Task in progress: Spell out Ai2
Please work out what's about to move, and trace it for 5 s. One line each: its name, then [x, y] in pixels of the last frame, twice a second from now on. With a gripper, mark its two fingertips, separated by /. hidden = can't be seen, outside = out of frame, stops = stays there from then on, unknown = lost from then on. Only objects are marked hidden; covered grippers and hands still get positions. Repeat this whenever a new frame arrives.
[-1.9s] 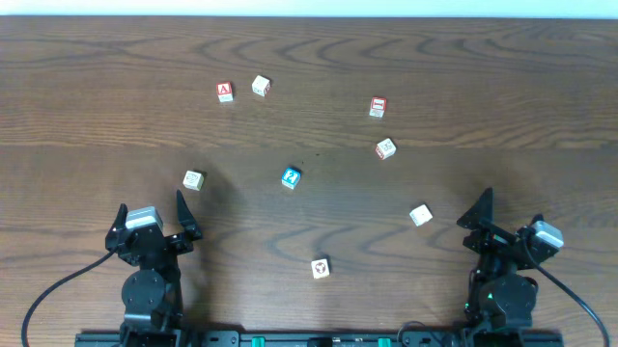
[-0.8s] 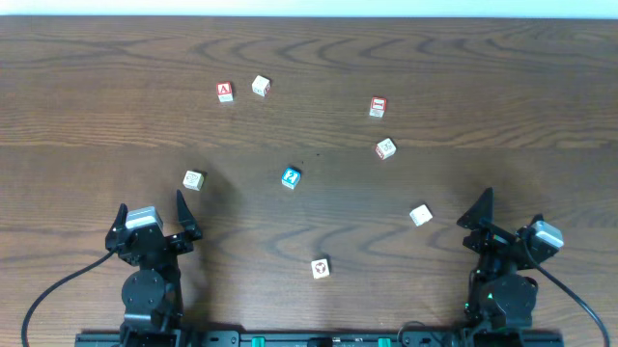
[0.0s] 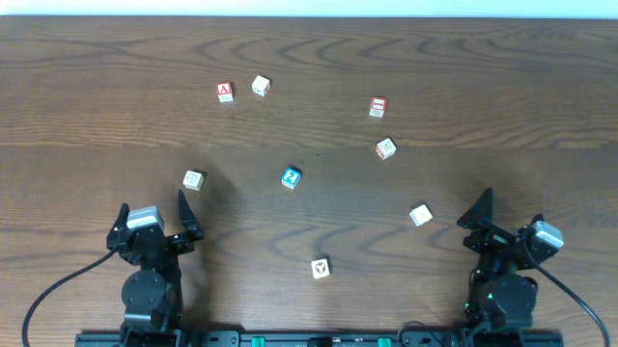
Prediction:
red letter A block: [225, 92] [225, 92] [225, 92] [225, 92] [225, 92] [225, 92] [225, 92] hidden hidden [226, 101] [269, 124]
left gripper: [125, 202]/[181, 190] [149, 191]/[206, 192] [42, 162]/[169, 156] [101, 122]/[195, 121] [165, 78]/[223, 78] [188, 76]/[236, 76] [204, 83]/[245, 83] [210, 89]/[242, 89] [214, 93]/[236, 93] [217, 101]/[236, 101] [261, 122]/[279, 125]
right gripper: [490, 187]/[540, 214] [487, 183]/[538, 205] [521, 161]/[590, 180] [456, 149]/[526, 169] [423, 136]/[486, 159] [415, 135]/[479, 158] [409, 136]/[476, 160] [408, 137]/[475, 160] [408, 138]/[475, 161] [409, 140]/[476, 162] [411, 145]/[480, 167]

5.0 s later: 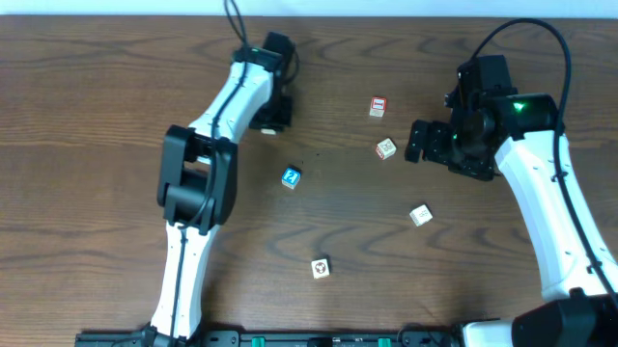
red letter A block: [269, 124] [276, 139] [281, 150] stops
red letter I block: [378, 107] [378, 107] [378, 107] [378, 107] [378, 107] [378, 107] [378, 107] [378, 107] [375, 103] [363, 120] [346, 137]
left gripper: [261, 122]/[279, 125] [266, 136]/[287, 138] [262, 144]/[290, 145] [225, 129]/[274, 130] [188, 114]/[258, 116] [174, 109]/[250, 112] [174, 112]/[249, 115] stops
right gripper: [411, 145]/[480, 167] [412, 146]/[482, 168] [411, 141]/[479, 165] [397, 116]/[455, 146] [383, 91]/[431, 127] [376, 80]/[409, 120] [375, 77]/[388, 120] [375, 87]/[381, 117] [374, 94]/[380, 113] [356, 115]/[371, 124] [336, 135]/[355, 137]

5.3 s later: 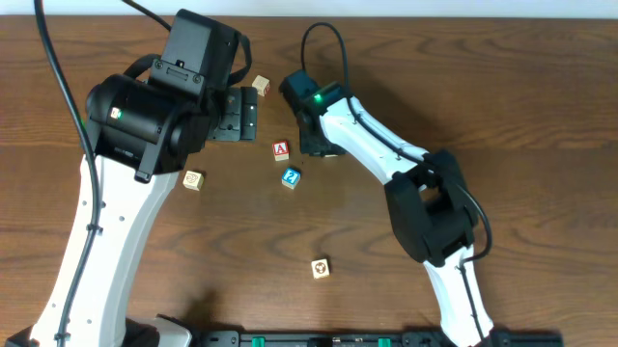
red letter I block: [331, 147] [318, 149] stops
left gripper: [174, 116]/[249, 120] [173, 119]/[246, 123] [180, 123]/[247, 128] [181, 121]/[248, 125] [186, 122]/[253, 126] [210, 136]/[270, 139] [241, 154]/[289, 155] [261, 149]/[302, 148] [267, 150]/[296, 150] [272, 150]/[291, 150] [272, 150]/[291, 150]
right gripper: [321, 147]/[339, 147] [308, 148]/[326, 148] [307, 148]/[327, 149] [308, 145]/[335, 147] [340, 139]/[383, 153] [394, 165]/[451, 192] [416, 190]/[474, 217] [417, 193]/[477, 220] stops

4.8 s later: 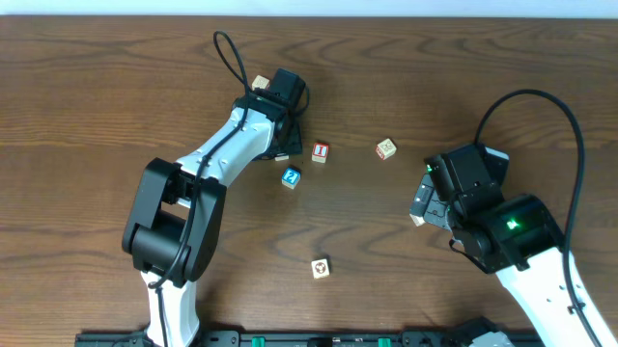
red letter A block: [281, 150] [281, 150] [281, 150] [291, 150] [294, 150] [295, 150] [295, 150] [295, 150] [297, 150] [302, 150] [305, 150]
left gripper: [272, 150]/[291, 150] [272, 150]/[290, 151] [271, 150]/[290, 151] [282, 150]/[300, 150] [284, 148]/[303, 148] [276, 141]/[293, 142] [268, 146]/[284, 148] [267, 154]/[284, 156] [272, 154]/[288, 156] [276, 153]/[293, 154] [279, 152]/[295, 153]

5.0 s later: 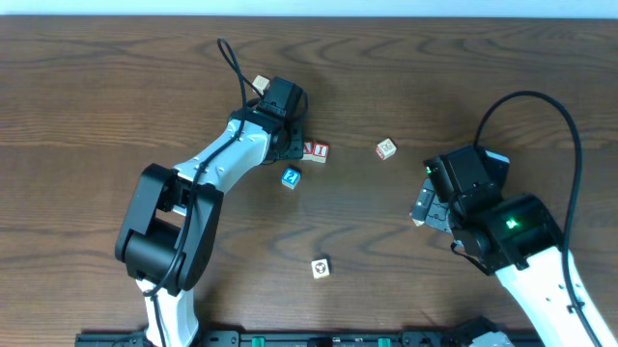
left gripper: [279, 152]/[295, 153] [253, 145]/[272, 146] [189, 129]/[244, 122] [175, 127]/[237, 119] [173, 128]/[236, 122] [173, 129]/[236, 122] [173, 129]/[236, 122] [173, 129]/[236, 122] [173, 140]/[237, 138] [173, 151]/[238, 153] [174, 162]/[239, 169]
right gripper: [418, 201]/[477, 227] [394, 179]/[446, 200] [359, 169]/[409, 186] [346, 161]/[395, 178] [337, 153]/[386, 171] [332, 147]/[380, 165] [330, 146]/[379, 165] [329, 146]/[378, 166] [357, 138]/[407, 161] [384, 131]/[437, 157] [411, 123]/[467, 152]

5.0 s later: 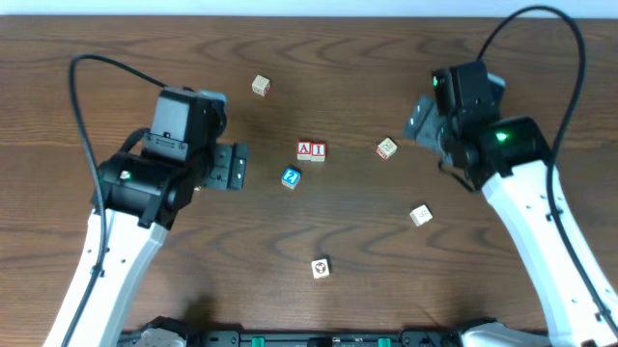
left gripper: [174, 162]/[239, 169] [146, 184]/[225, 189] [111, 208]/[205, 206] [111, 208]/[206, 206] [111, 208]/[206, 206] [111, 208]/[206, 206] [110, 207]/[204, 206] [110, 207]/[203, 205] [109, 207]/[203, 205] [111, 205]/[203, 203] [119, 200]/[207, 198]
right gripper: [411, 123]/[467, 152] [316, 179]/[363, 210] [271, 174]/[315, 206] [266, 166]/[308, 197] [270, 165]/[308, 193] [274, 166]/[307, 192] [280, 172]/[302, 187] [302, 164]/[320, 175] [327, 153]/[345, 161] [347, 145]/[365, 151] [345, 153]/[363, 157]

